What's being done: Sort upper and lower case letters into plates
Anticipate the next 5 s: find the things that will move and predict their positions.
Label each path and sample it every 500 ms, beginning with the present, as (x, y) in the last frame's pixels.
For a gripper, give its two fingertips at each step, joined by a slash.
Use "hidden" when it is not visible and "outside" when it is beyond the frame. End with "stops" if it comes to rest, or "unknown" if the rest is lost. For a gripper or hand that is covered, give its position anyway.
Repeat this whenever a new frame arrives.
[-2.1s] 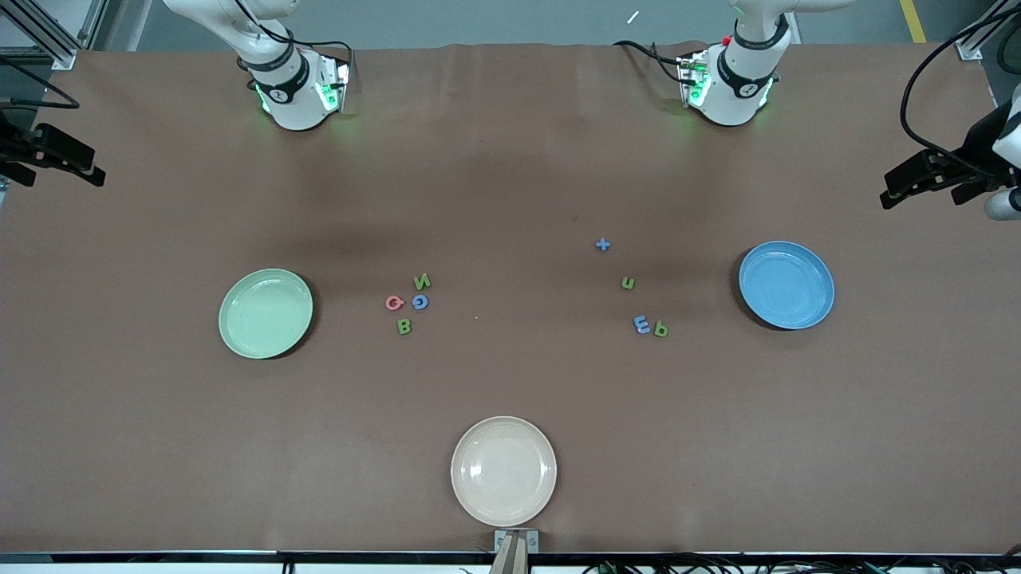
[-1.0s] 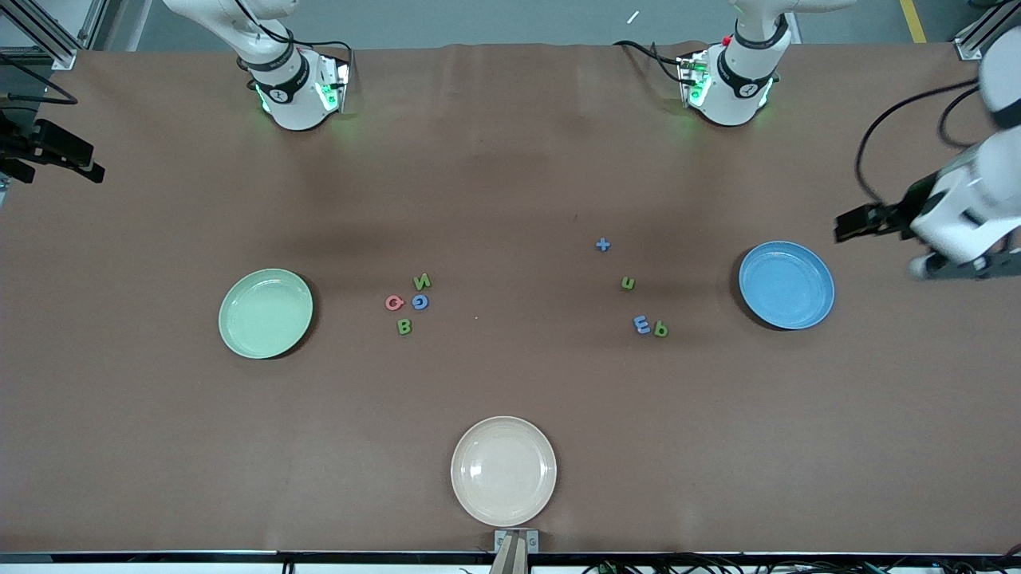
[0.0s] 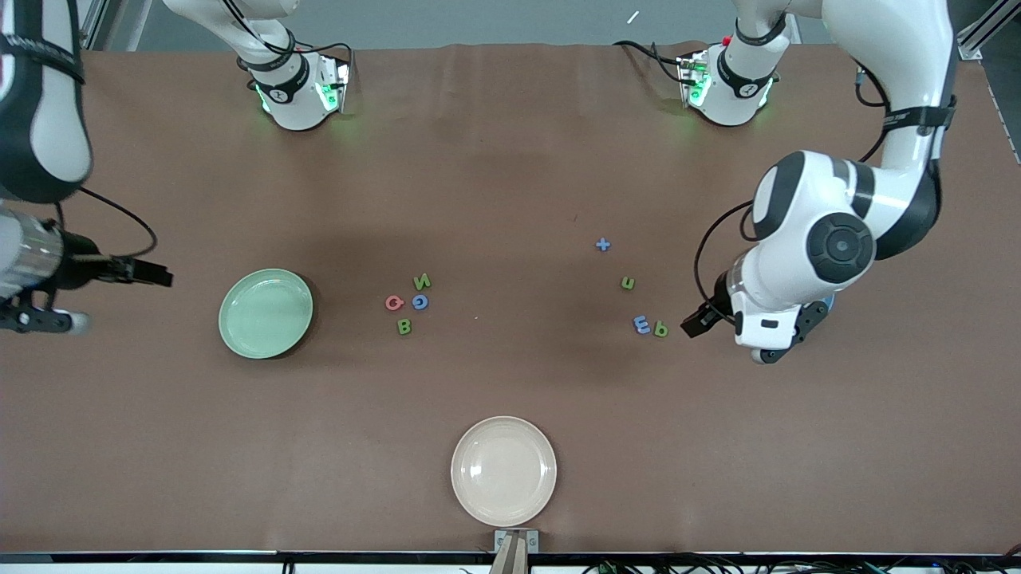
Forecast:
robot's left gripper: (689, 325)/(724, 293) (673, 344)/(686, 302) (663, 355)/(667, 314) (660, 354)/(663, 317) (659, 350)/(662, 319) (658, 346)/(660, 326) (659, 344)/(660, 329) (667, 342)/(670, 326) (703, 304)/(714, 291) (764, 278)/(781, 274) (793, 277)/(809, 281)
robot's right gripper: (119, 278)/(171, 282) (222, 314)/(269, 318) (319, 325)/(363, 329) (356, 333)/(396, 334) (383, 331)/(417, 330) (388, 330)/(414, 330) (392, 329)/(414, 329) (394, 330)/(405, 329) (322, 333)/(334, 332) (271, 321)/(282, 318) (276, 304)/(287, 302)

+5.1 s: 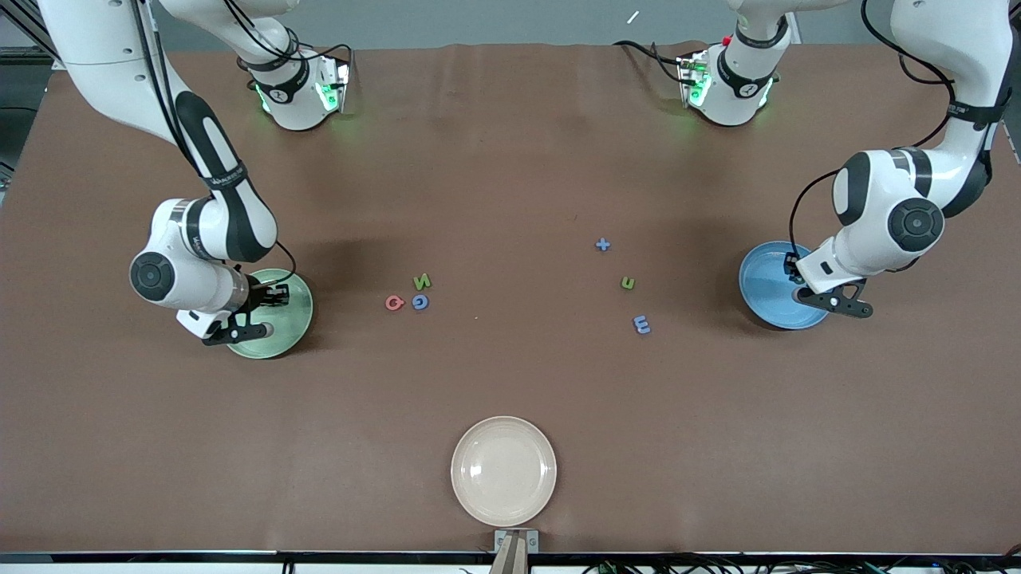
robot's left gripper: (792, 278)/(809, 282) (797, 280)/(813, 285) (793, 280)/(809, 285) (791, 280)/(807, 285) (789, 281)/(806, 286) (766, 279)/(809, 291) (707, 308)/(752, 305) (638, 334)/(674, 314) (630, 339)/(662, 320) (628, 332)/(655, 317) (630, 330)/(649, 320)
robot's right gripper: (274, 302)/(285, 300) (259, 300)/(283, 297) (264, 304)/(304, 304) (311, 290)/(348, 306) (312, 302)/(351, 318) (356, 303)/(396, 312) (364, 304)/(403, 307) (370, 307)/(408, 310) (377, 301)/(414, 305) stops

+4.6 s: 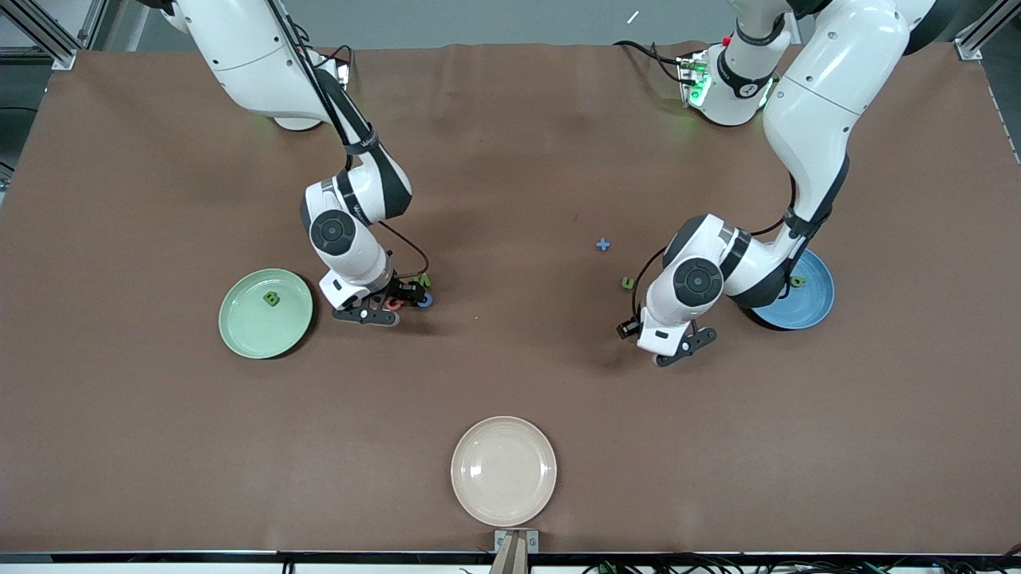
red letter Q: (394, 303) (394, 303) (392, 302) (391, 301) hidden hidden hidden hidden hidden (289, 308) (289, 308)
robot's left gripper: (628, 331)/(654, 317) (632, 329)/(648, 320) (641, 331)/(652, 325) (690, 308)/(702, 304) (750, 283)/(762, 282) (770, 275)/(782, 274) (761, 274)/(772, 273) (758, 275)/(771, 274) (737, 281)/(779, 281) (661, 290)/(705, 289) (618, 290)/(659, 292)
robot's right gripper: (381, 299)/(414, 303) (382, 303)/(413, 306) (383, 303)/(409, 306) (379, 302)/(397, 305) (299, 316)/(318, 316) (265, 316)/(284, 314) (273, 310)/(292, 309) (273, 309)/(298, 307) (279, 306)/(319, 306) (349, 300)/(390, 303) (400, 291)/(439, 295)

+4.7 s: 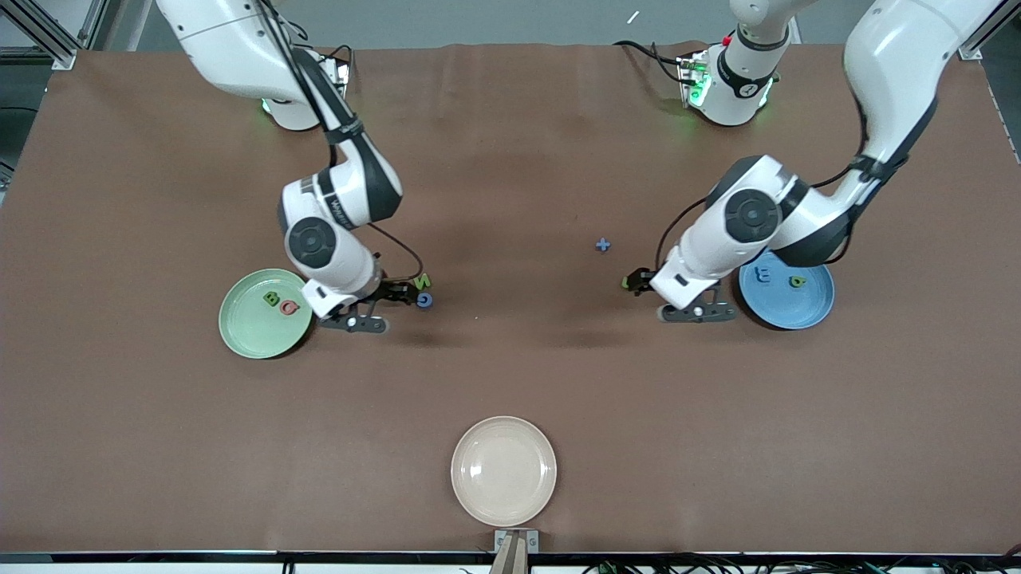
robot's left gripper: (636, 292)/(680, 291) (616, 288)/(655, 292) (616, 284)/(647, 287) (612, 276)/(638, 280) (614, 280)/(636, 284) (619, 282)/(630, 284) (638, 293)/(649, 294) (716, 292)/(728, 294) (770, 295)/(782, 297) (770, 281)/(782, 284) (771, 279)/(782, 282)
robot's right gripper: (369, 297)/(409, 300) (410, 292)/(448, 295) (417, 295)/(446, 297) (417, 297)/(442, 299) (412, 303)/(433, 304) (411, 305)/(426, 306) (328, 317)/(343, 316) (243, 326)/(258, 323) (238, 328)/(252, 325) (246, 322)/(260, 318) (240, 319)/(278, 311)

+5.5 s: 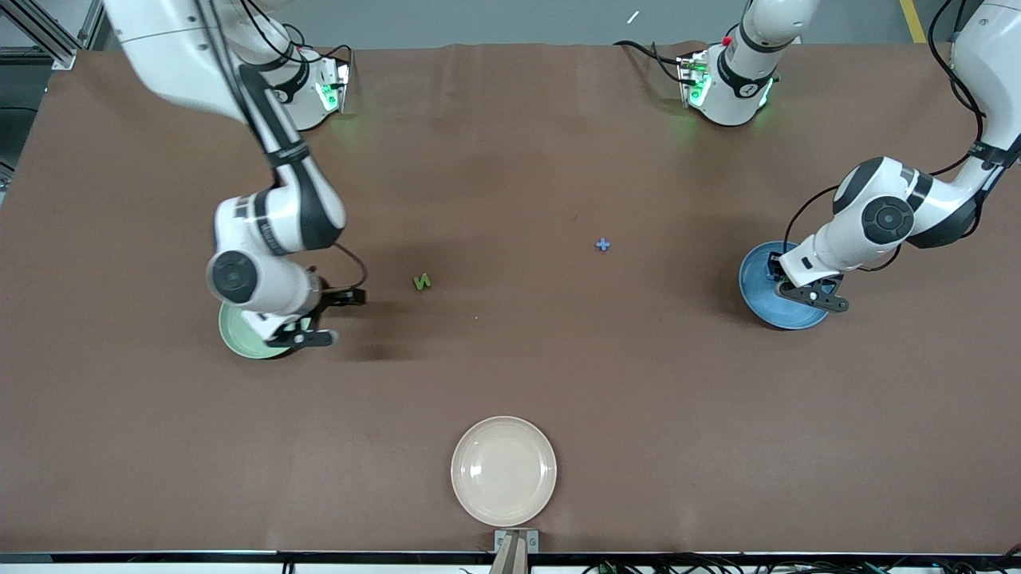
robot's left gripper: (777, 278)/(790, 282) (749, 280)/(787, 292) (669, 266)/(713, 271) (604, 252)/(645, 249) (581, 254)/(619, 249) (584, 249)/(614, 245) (591, 245)/(616, 242) (591, 245)/(610, 243) (593, 245)/(606, 244) (615, 267)/(630, 265) (706, 293)/(721, 293)
robot's right gripper: (318, 302)/(359, 301) (375, 296)/(416, 287) (394, 290)/(430, 280) (402, 289)/(434, 279) (410, 286)/(437, 278) (413, 286)/(434, 279) (409, 288)/(423, 284) (338, 307)/(352, 303) (264, 326)/(278, 320) (263, 333)/(276, 328) (264, 333)/(277, 328)

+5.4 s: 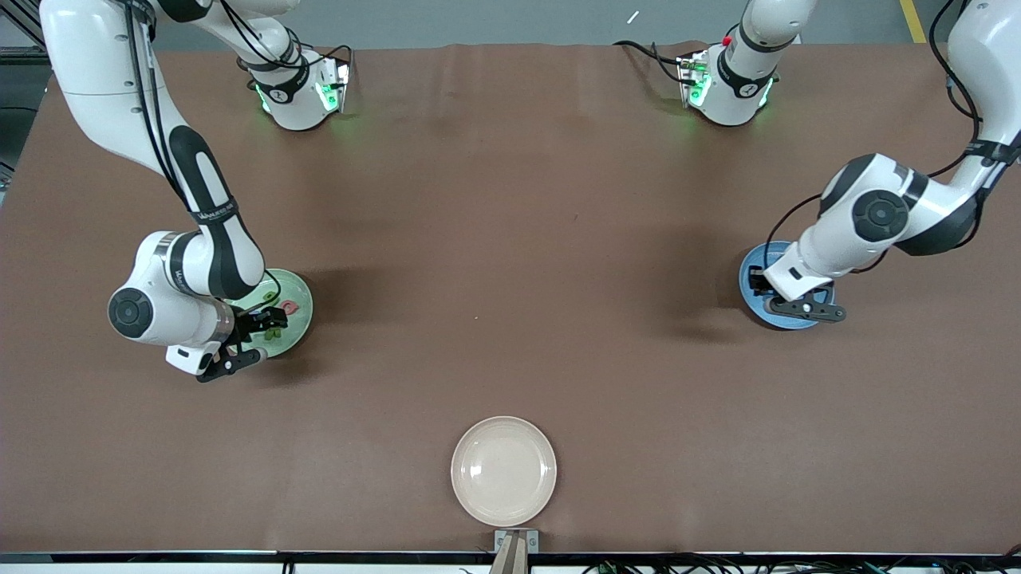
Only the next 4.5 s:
robot's left gripper: (756, 292)/(772, 295) (778, 293)/(793, 296) (783, 301)/(798, 305) (781, 304)/(796, 309) (768, 303)/(808, 315) (774, 314)/(817, 326) (786, 322)/(831, 332) (797, 308)/(842, 317) (809, 304)/(859, 309) (833, 285)/(889, 288)
robot's right gripper: (251, 337)/(283, 324) (241, 333)/(280, 321) (216, 307)/(260, 300) (157, 269)/(208, 273) (104, 259)/(159, 264) (67, 253)/(125, 254) (56, 253)/(115, 252) (36, 256)/(98, 255) (34, 259)/(96, 258) (47, 249)/(107, 253)

